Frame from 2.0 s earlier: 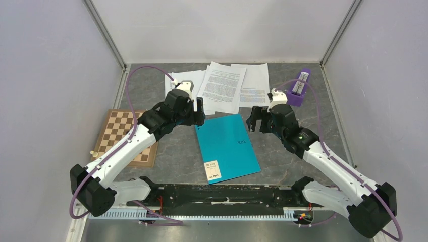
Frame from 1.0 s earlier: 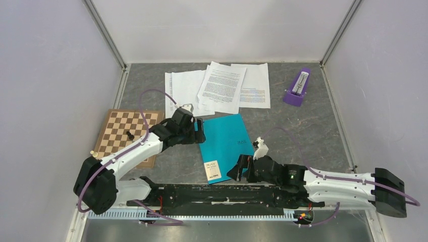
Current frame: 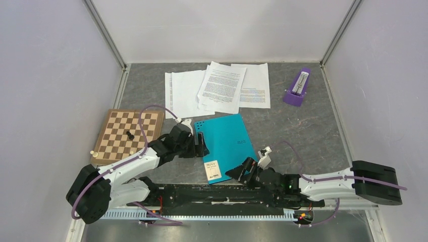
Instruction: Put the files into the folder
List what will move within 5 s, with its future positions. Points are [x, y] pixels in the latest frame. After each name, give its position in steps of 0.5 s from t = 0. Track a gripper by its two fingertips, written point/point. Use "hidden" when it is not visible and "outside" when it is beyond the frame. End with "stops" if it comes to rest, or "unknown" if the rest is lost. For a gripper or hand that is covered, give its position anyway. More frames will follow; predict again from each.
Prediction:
teal folder with black inside: [228, 148] [229, 139] [231, 135] [230, 134] [230, 132] [231, 132] [233, 133] [233, 134] [230, 135] [225, 137] [211, 143]
robot's left gripper: [194, 153]/[208, 152] [205, 160]/[219, 160] [208, 158]/[222, 158] [197, 110]/[213, 107] [208, 102]/[221, 99] [216, 102]/[227, 100] [219, 101]/[229, 97] [219, 97]/[228, 93] [180, 93]/[196, 86] [163, 110]/[179, 103] [155, 128]/[172, 121]
robot's right gripper: [226, 173]/[235, 179] [234, 157]/[241, 165] [236, 153]/[245, 159] [237, 151]/[245, 157] [236, 151]/[245, 155] [234, 153]/[247, 153] [234, 148]/[246, 147] [231, 142]/[241, 141] [216, 147]/[231, 140] [191, 176]/[206, 158] [183, 197]/[194, 175]

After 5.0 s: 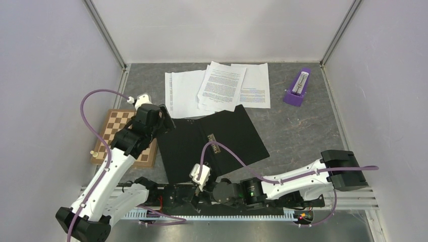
teal folder with black inside: [210, 144] [207, 148] [207, 148] [208, 148] [209, 149] [225, 146] [232, 146] stops
robot's left gripper: [155, 128]/[172, 121] [154, 133]/[171, 125] [161, 130]/[177, 123] [164, 127]/[180, 121] [170, 124]/[185, 118] [178, 121]/[194, 116] [185, 125]/[200, 121] [192, 141]/[207, 135] [187, 150]/[201, 143] [186, 149]/[200, 141] [186, 148]/[200, 140]
robot's right gripper: [183, 198]/[194, 176] [192, 157]/[207, 143] [210, 148]/[217, 142] [210, 147]/[214, 144] [215, 144]/[215, 144] [231, 145]/[232, 145] [234, 144]/[235, 144] [228, 141]/[234, 140] [233, 149]/[235, 148] stops

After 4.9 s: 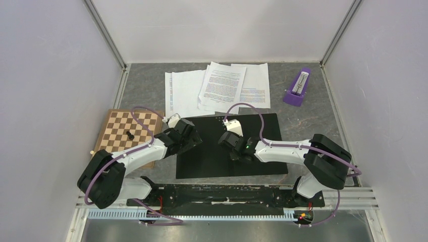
robot's left gripper: [186, 148]/[200, 140] [186, 148]/[199, 139] [185, 147]/[199, 138] [185, 147]/[198, 137] [185, 147]/[198, 137] [185, 147]/[198, 137] [184, 146]/[197, 136] [185, 145]/[197, 135] [183, 145]/[195, 134] [179, 147]/[193, 138] [184, 139]/[199, 132]
robot's right gripper: [235, 151]/[236, 151] [235, 152]/[236, 151] [236, 151]/[237, 151] [239, 152]/[239, 152] [236, 149]/[238, 148] [235, 150]/[236, 149] [236, 151]/[236, 150] [239, 149]/[239, 149] [239, 147]/[240, 146] [235, 138]/[242, 136] [239, 135]/[245, 134]

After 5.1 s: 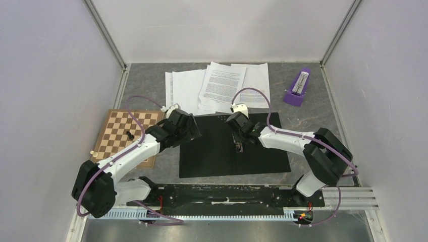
teal folder with black inside: [233, 145] [234, 146] [238, 155] stops
printed text sheets: [221, 87] [221, 87] [221, 87] [221, 87] [221, 87] [221, 87] [221, 87] [221, 87] [220, 88] [213, 93] [215, 96]
plain white sheets: [189, 94] [189, 94] [189, 94] [189, 94] [189, 94] [189, 94] [189, 93] [190, 93] [192, 93] [198, 96] [201, 101]
sheet with coloured table: [251, 86] [251, 86] [251, 86] [251, 86] [251, 86] [251, 86] [251, 86] [250, 86] [248, 87] [237, 91] [236, 96]
robot's left gripper: [184, 140]/[200, 133] [183, 138]/[199, 131] [185, 139]/[201, 133] [190, 130]/[206, 125] [186, 95]/[201, 87] [166, 91]/[178, 81] [165, 91]/[176, 81] [167, 88]/[178, 78] [171, 87]/[182, 77] [180, 88]/[191, 79] [183, 95]/[195, 86]
robot's right gripper: [237, 135]/[243, 134] [238, 137]/[240, 137] [242, 147]/[244, 147] [240, 146]/[247, 145] [233, 100]/[252, 99] [242, 85]/[258, 86] [250, 78]/[266, 79] [258, 78]/[273, 80] [251, 76]/[266, 77] [236, 80]/[251, 80] [235, 85]/[250, 86]

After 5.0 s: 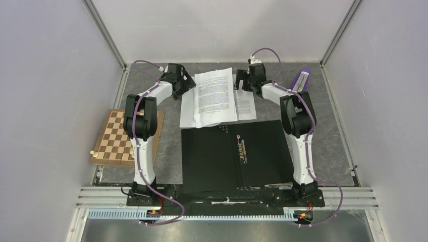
printed text sheets: [215, 96] [213, 100] [208, 102] [208, 102] [208, 101] stops
sheet with coloured table: [235, 97] [238, 98] [224, 100] [224, 100] [221, 99] [214, 99] stops
robot's left gripper: [182, 96]/[194, 87] [178, 100]/[190, 92] [182, 101]/[194, 92] [181, 103]/[194, 96] [186, 97]/[199, 91] [184, 101]/[197, 95] [185, 109]/[199, 103] [188, 110]/[203, 105] [186, 97]/[200, 92] [189, 94]/[202, 89] [191, 95]/[197, 92]
robot's right gripper: [236, 86]/[252, 87] [242, 87]/[257, 89] [228, 91]/[243, 92] [235, 88]/[249, 89] [218, 87]/[232, 86] [222, 89]/[237, 88] [223, 106]/[238, 104] [218, 108]/[233, 105] [216, 92]/[231, 89] [212, 89]/[226, 87] [213, 89]/[226, 87]

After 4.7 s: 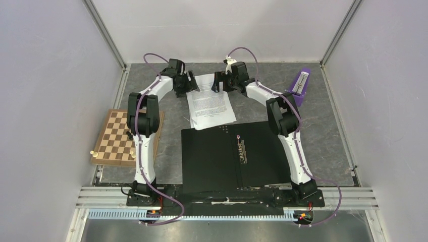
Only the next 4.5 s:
printed text sheets: [210, 101] [212, 99] [211, 93] [212, 81] [213, 69] [221, 72] [223, 75] [227, 89] [226, 98] [226, 94]
plain white sheets: [209, 101] [211, 100] [209, 93] [209, 82] [211, 71] [218, 73] [221, 76] [225, 89] [225, 98] [225, 94]
sheet with coloured table: [212, 99] [214, 98] [212, 93] [213, 81] [215, 68] [223, 70] [225, 73] [229, 87] [227, 96] [226, 93]
robot's left gripper: [187, 96]/[199, 90] [195, 94]/[196, 93] [198, 84]/[198, 84] [205, 71]/[205, 71] [202, 63]/[202, 63] [205, 67]/[205, 67] [203, 71]/[203, 71] [209, 82]/[209, 82] [210, 93]/[210, 93] [212, 87]/[212, 87]
robot's right gripper: [213, 89]/[227, 87] [212, 89]/[225, 87] [217, 88]/[228, 88] [221, 89]/[230, 88] [230, 79]/[238, 73] [235, 81]/[241, 68] [238, 85]/[242, 70] [239, 91]/[241, 83] [236, 93]/[236, 92] [233, 94]/[237, 91]

